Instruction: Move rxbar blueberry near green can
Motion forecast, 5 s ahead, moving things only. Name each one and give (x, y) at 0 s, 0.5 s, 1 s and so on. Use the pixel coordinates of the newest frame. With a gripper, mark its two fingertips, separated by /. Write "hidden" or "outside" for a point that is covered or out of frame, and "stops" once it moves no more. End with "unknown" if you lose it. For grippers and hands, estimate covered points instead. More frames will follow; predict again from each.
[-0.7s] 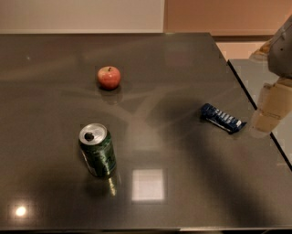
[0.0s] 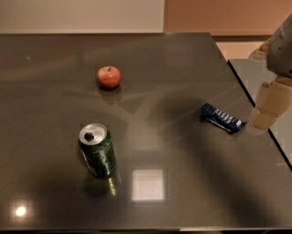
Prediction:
robot gripper: (254, 132)/(251, 57) (250, 129)/(254, 59) (247, 129)/(255, 63) (245, 132)/(256, 69) (242, 134)/(256, 75) (237, 137)/(254, 80) (229, 139)/(245, 86) (221, 142)/(236, 92) (216, 141)/(229, 98) (213, 135)/(222, 106) (213, 128)/(218, 111)

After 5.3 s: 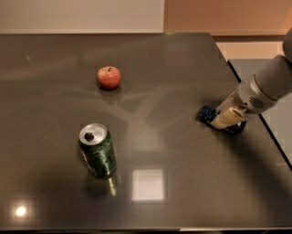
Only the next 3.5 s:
blue rxbar blueberry bar: (222, 120) (204, 121) (185, 123) (171, 132) (156, 141) (145, 147) (143, 149) (140, 152)
robot gripper: (214, 126)/(217, 112) (195, 127)/(199, 113) (177, 129)/(179, 114) (163, 139)/(164, 123) (149, 149)/(149, 132) (140, 159)/(139, 135) (142, 168)/(138, 127) (144, 177)/(137, 119)

